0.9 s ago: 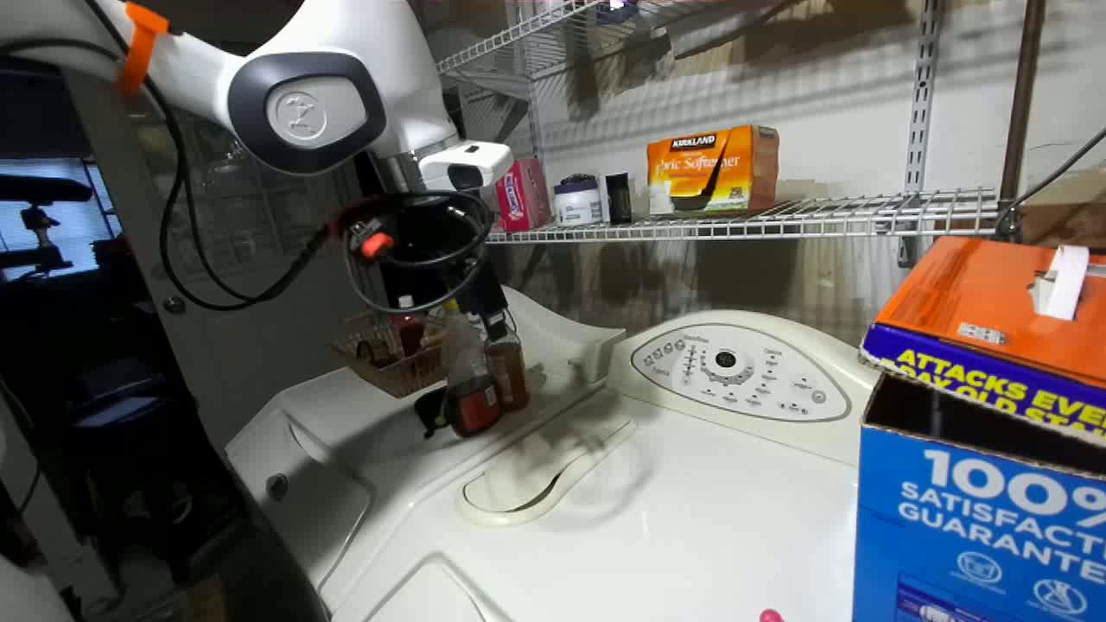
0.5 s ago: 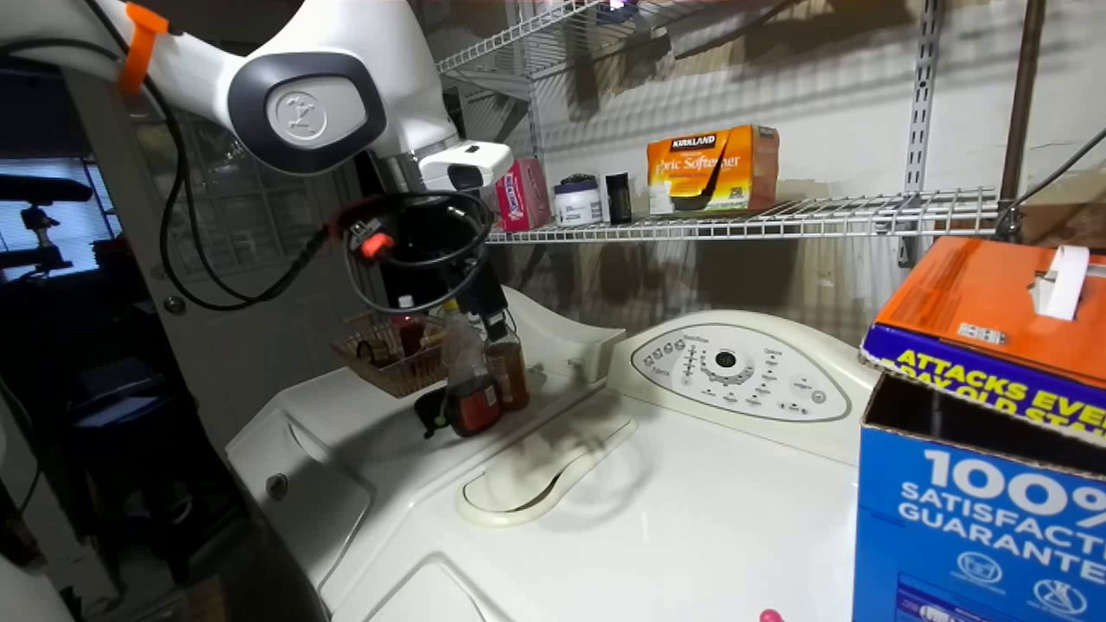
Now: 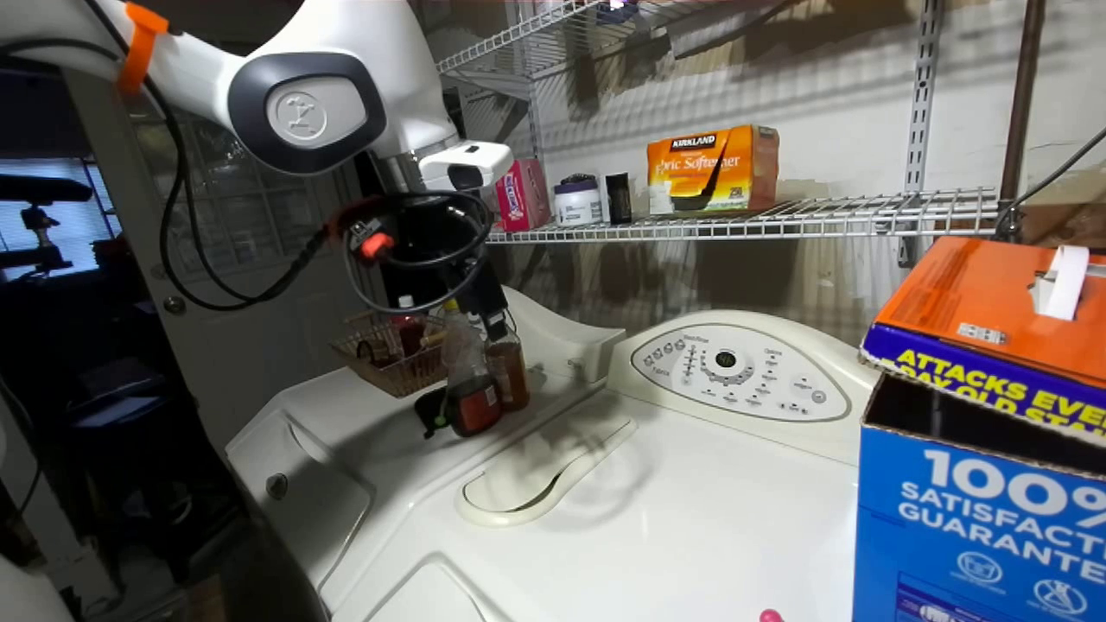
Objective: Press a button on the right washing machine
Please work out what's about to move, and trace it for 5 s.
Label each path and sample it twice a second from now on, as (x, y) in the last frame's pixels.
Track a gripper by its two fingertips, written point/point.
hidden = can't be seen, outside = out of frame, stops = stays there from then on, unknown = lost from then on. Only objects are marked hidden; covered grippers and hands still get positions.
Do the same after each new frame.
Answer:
gripper: (500, 336)/(473, 311) (536, 322)/(501, 303) (630, 335)/(581, 322) (686, 350)/(644, 340) (714, 353)/(701, 350) (731, 357)/(731, 356) (732, 355)/(732, 355) (730, 358)/(729, 358) (749, 365)/(748, 365) (762, 367)/(762, 367) (769, 368)/(769, 368)

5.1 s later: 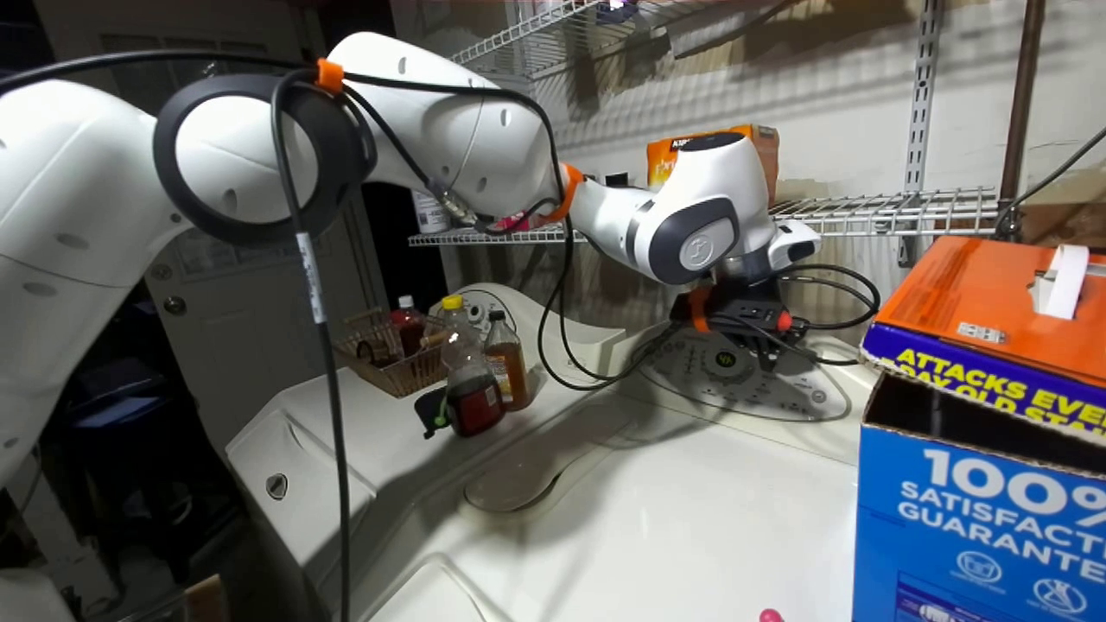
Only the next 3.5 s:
gripper: (770, 369)/(770, 369) (776, 369)/(775, 369) (774, 370)/(774, 370) (773, 369)/(772, 369) (785, 375)/(768, 372) (744, 363)/(691, 356) (684, 339)/(622, 326) (654, 326)/(597, 311)

